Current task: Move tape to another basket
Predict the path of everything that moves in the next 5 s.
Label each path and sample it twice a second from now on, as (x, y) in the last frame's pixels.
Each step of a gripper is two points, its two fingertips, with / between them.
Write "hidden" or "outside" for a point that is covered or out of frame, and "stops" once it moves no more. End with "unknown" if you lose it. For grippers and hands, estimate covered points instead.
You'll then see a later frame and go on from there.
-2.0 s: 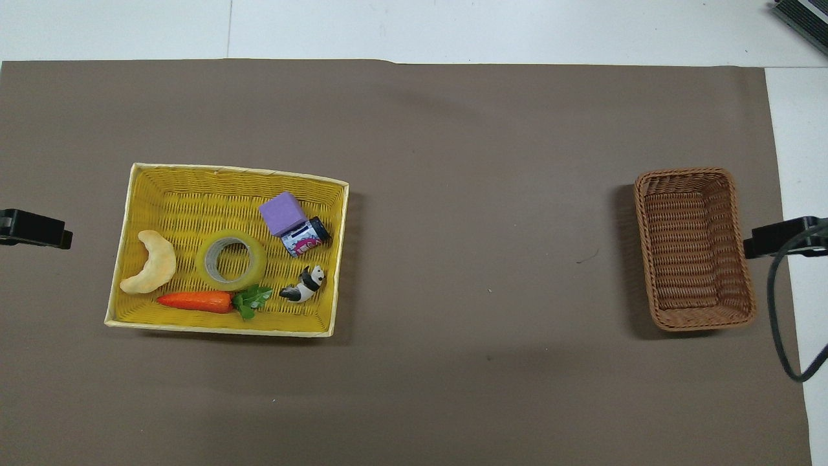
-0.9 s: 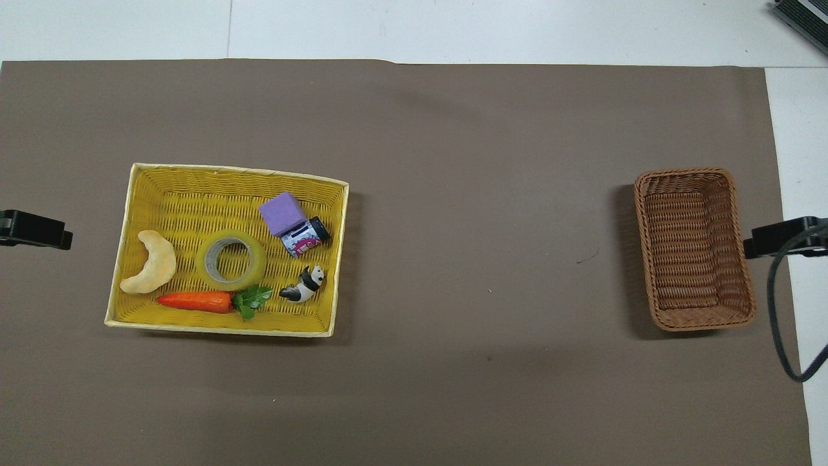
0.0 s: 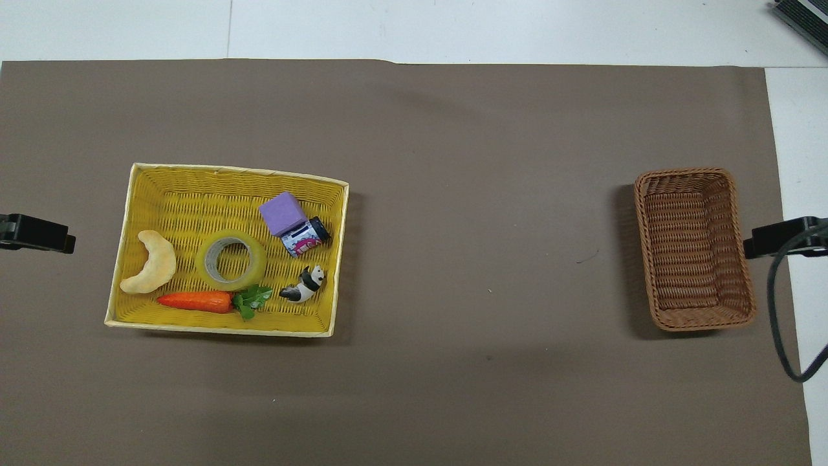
yellow tape roll: (232, 260) (232, 260) (232, 260) (232, 260) (232, 260) (232, 260) (232, 260) (232, 260) (232, 262) (219, 253) (224, 243)
robot's left gripper: (65, 243)/outside (64, 243)/outside (65, 245)/outside (66, 249)/outside (85, 257)/(15, 252) (170, 256)/(112, 241) (197, 257)/(147, 240) (226, 252)/(183, 238) (219, 257)/(205, 253) (206, 250)/(196, 247) (188, 240)/(175, 238)

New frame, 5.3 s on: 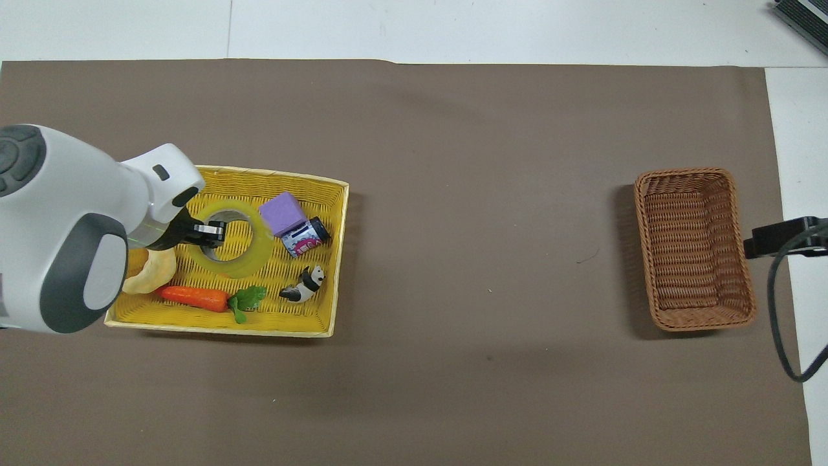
yellow tape roll: (230, 238) (351, 249) (451, 246) (515, 257) (537, 258) (563, 258) (586, 253) (644, 247) (721, 244) (729, 220) (719, 215)
robot's left gripper: (220, 240)/(207, 239) (334, 252)/(322, 253) (436, 247)/(423, 248) (498, 259)/(485, 262) (520, 256)/(507, 258) (546, 260)/(534, 264) (563, 240)/(533, 254) (483, 192)/(440, 232) (333, 161)/(289, 193) (200, 186)/(146, 196) (137, 207)/(73, 202)
robot's right gripper: outside/(753, 250) outside/(754, 232) (675, 234)/(615, 230) (607, 246)/(558, 239) (600, 247)/(558, 237) (588, 248)/(560, 244) (604, 242)/(579, 238) (655, 235)/(632, 232) (750, 230)/(721, 233) (747, 200)/(719, 214) (737, 191)/(714, 211)

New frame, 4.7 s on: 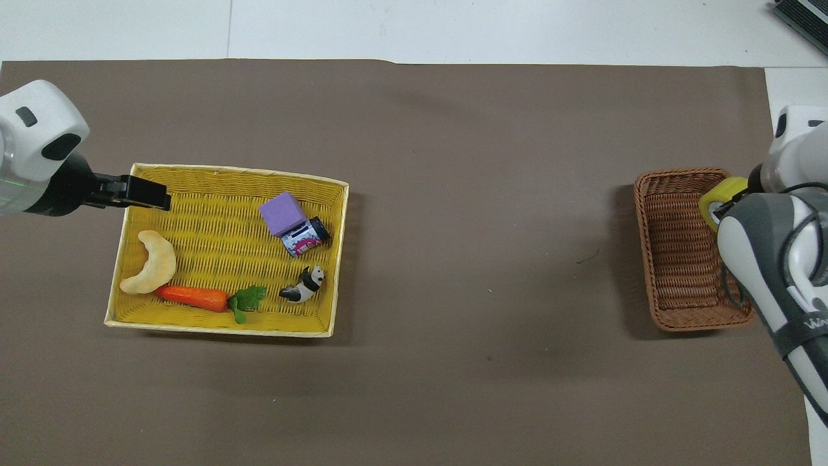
yellow tape roll: (734, 210) (709, 219) (699, 235) (692, 246) (690, 266) (688, 280) stops
robot's left gripper: (161, 202)/(100, 199) (127, 207)/(62, 203) (126, 207)/(62, 202) (102, 193)/(34, 190) (82, 209)/(10, 205) (77, 221)/(5, 219) stops
robot's right gripper: (753, 191)/(728, 208) (722, 199)/(700, 219) (711, 215)/(691, 235) (708, 232)/(680, 255) (690, 241)/(649, 261) (713, 219)/(663, 221) (774, 213)/(713, 203) (756, 262)/(686, 242) (827, 274)/(750, 252) (822, 273)/(746, 255) (815, 271)/(739, 255)

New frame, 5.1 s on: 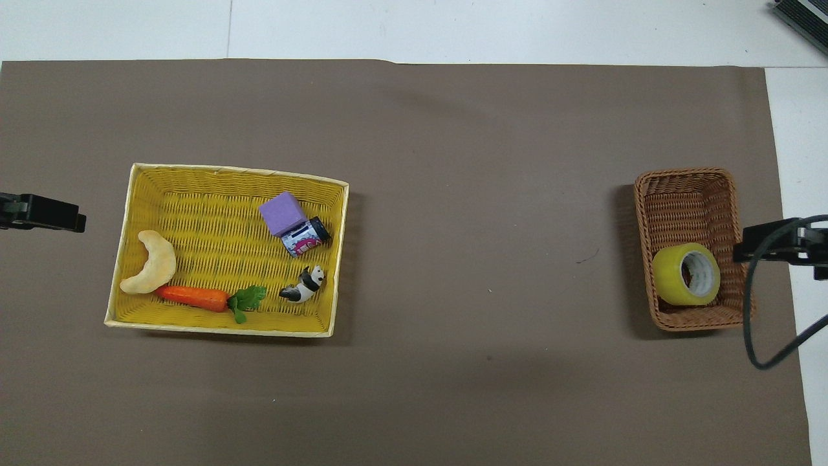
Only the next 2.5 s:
robot's right gripper: (818, 271)/(742, 255) outside/(755, 245) outside/(757, 245) outside/(758, 245) outside/(759, 247) outside/(759, 253)

